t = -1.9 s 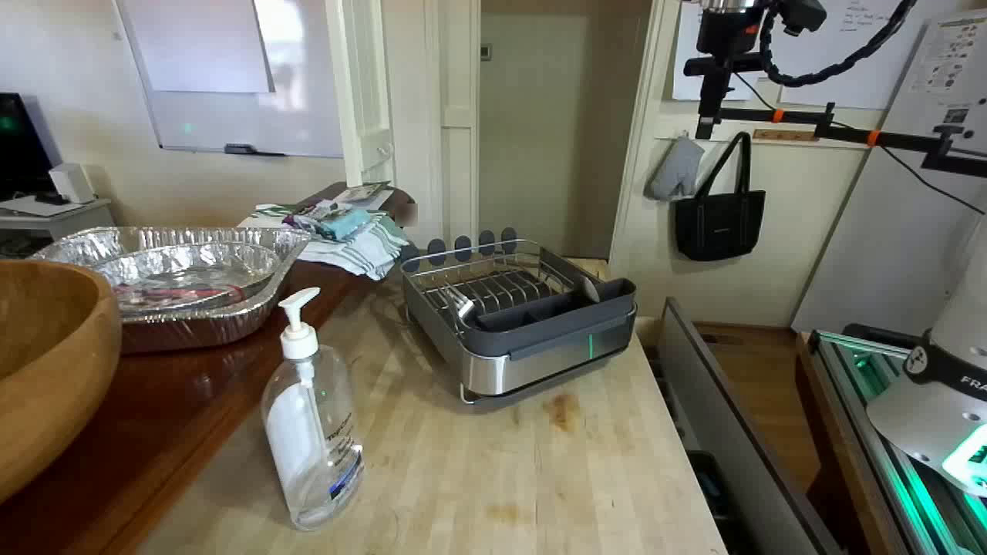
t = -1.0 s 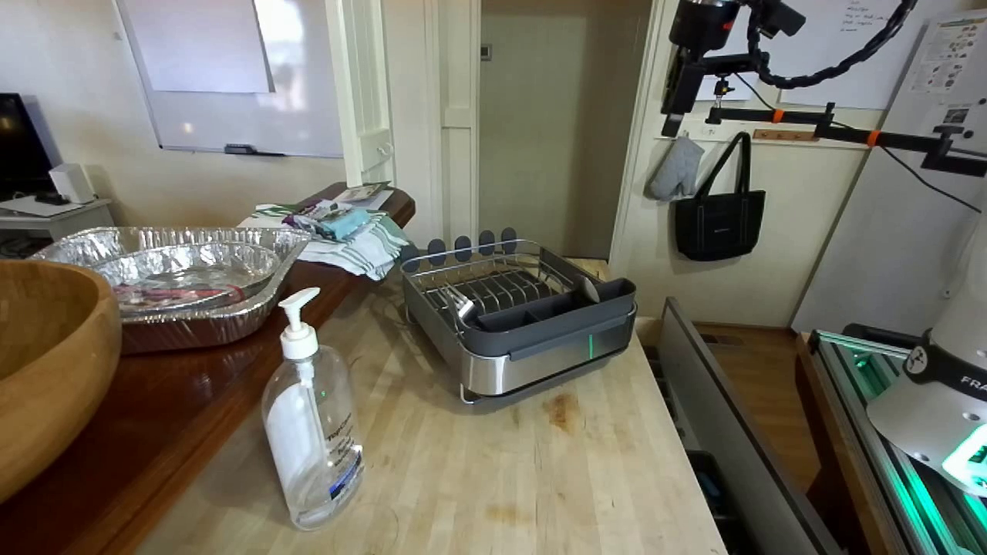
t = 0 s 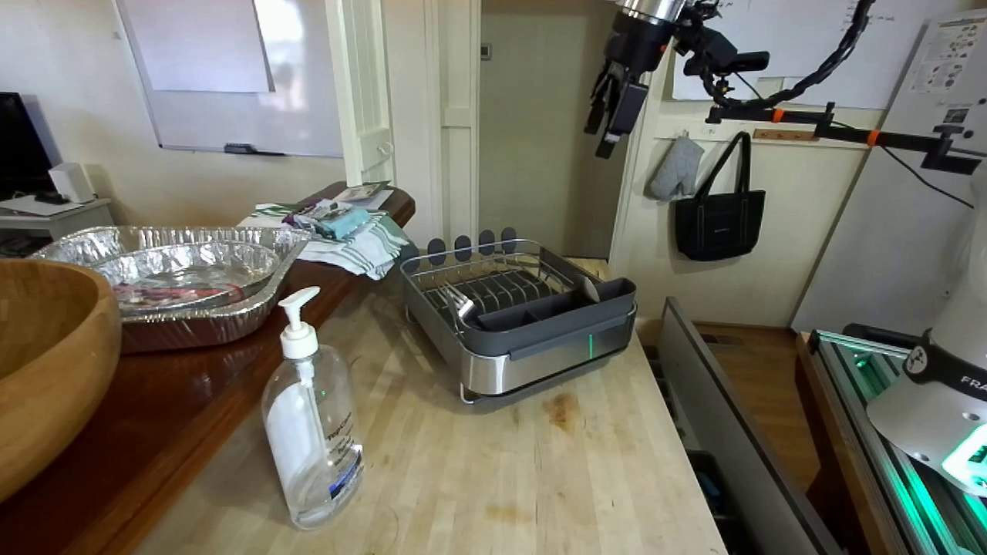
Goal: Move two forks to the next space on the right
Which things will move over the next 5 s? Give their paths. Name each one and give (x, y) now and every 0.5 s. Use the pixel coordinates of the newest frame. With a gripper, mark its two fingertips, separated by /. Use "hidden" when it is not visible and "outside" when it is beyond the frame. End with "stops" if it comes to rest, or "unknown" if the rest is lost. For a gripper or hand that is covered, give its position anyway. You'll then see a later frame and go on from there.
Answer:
gripper: (589, 134)/(601, 157) (542, 134)/(547, 147) (486, 203)/(502, 215) (474, 240)/(493, 256) (470, 256)/(492, 273) (457, 282)/(477, 307) (437, 278)/(449, 309) (438, 276)/(444, 308) (451, 292)/(453, 322) (452, 304)/(453, 328) (452, 318)/(452, 324)

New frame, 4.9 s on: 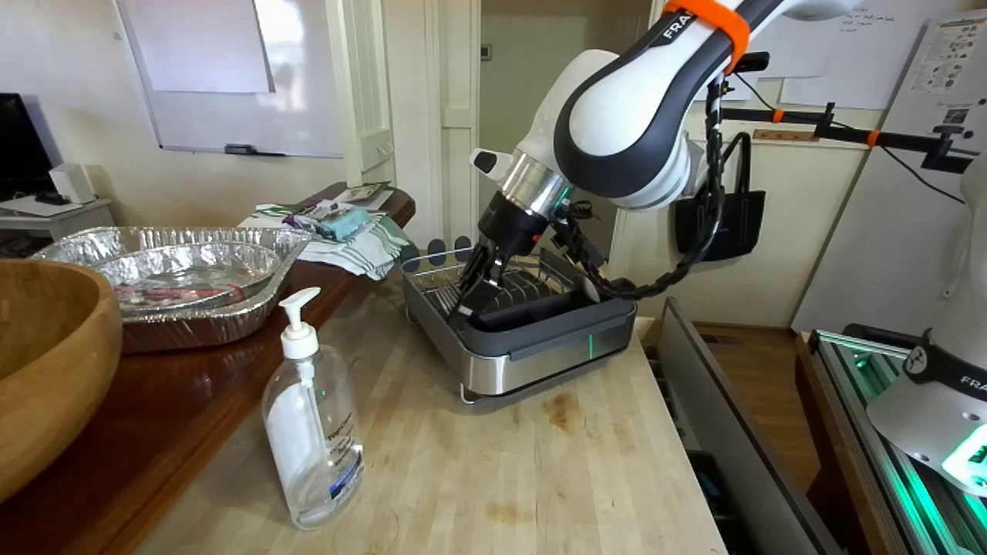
silver fork: (477, 322) (476, 320) (473, 314) (469, 300) (464, 287) (467, 265) (484, 256) (500, 247) (508, 250) (515, 253) (522, 256)
silver fork: (483, 319) (483, 317) (481, 311) (478, 299) (475, 287) (479, 265) (497, 254) (512, 247) (520, 250) (527, 253) (534, 256)
gripper: (452, 318)/(453, 326) (451, 319)/(452, 322) (445, 315)/(445, 318) (443, 300)/(444, 303) (446, 283)/(447, 286) (450, 264)/(451, 267) (466, 251)/(467, 254) (482, 236)/(483, 238) (496, 224)/(497, 227) (499, 230)/(501, 233) (506, 247)/(508, 250)

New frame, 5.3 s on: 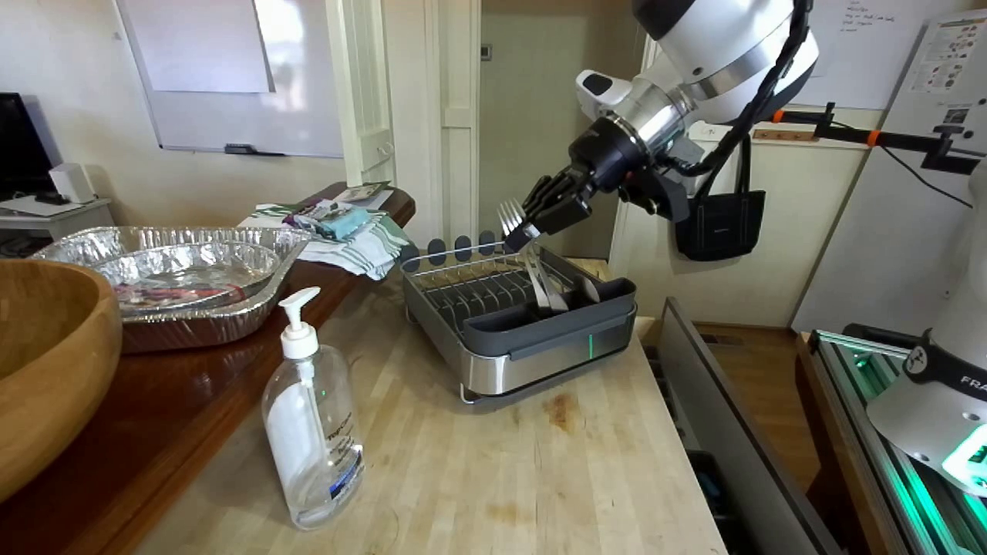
silver fork: (524, 254) (523, 244) (521, 228) (527, 228) (532, 228) (536, 234) (540, 240) (542, 260) (545, 274) (548, 284) (551, 291)
silver fork: (537, 254) (533, 244) (532, 228) (537, 228) (541, 228) (545, 234) (549, 240) (551, 259) (554, 272) (557, 283) (559, 290)
gripper: (508, 246)/(510, 248) (508, 234)/(509, 236) (507, 216)/(509, 219) (509, 209)/(510, 212) (516, 217)/(518, 219) (524, 227)/(526, 230) (526, 231)/(528, 234) (527, 252)/(529, 255) (529, 267)/(531, 269) (531, 279)/(533, 281) (533, 288)/(535, 291)

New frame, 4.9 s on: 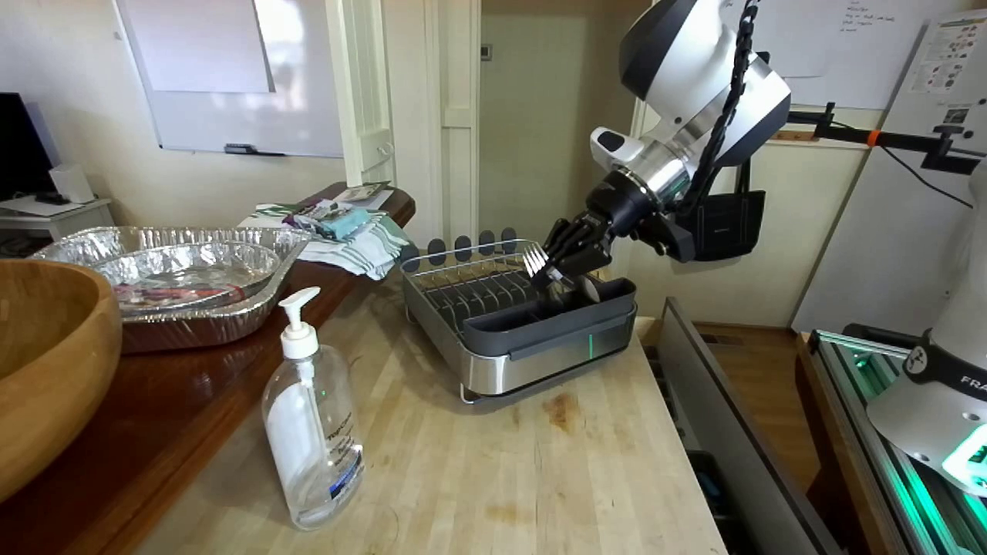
silver fork: (551, 290) (552, 295) (552, 304) (551, 313) stops
silver fork: (558, 288) (560, 293) (558, 302) (556, 311) stops
gripper: (532, 287)/(535, 289) (534, 293)/(536, 295) (531, 290)/(538, 298) (524, 272)/(543, 294) (523, 262)/(544, 286) (521, 254)/(540, 274) (529, 245)/(546, 260) (554, 242)/(573, 256) (585, 224)/(610, 234) (612, 206)/(639, 215) (616, 198)/(641, 208)

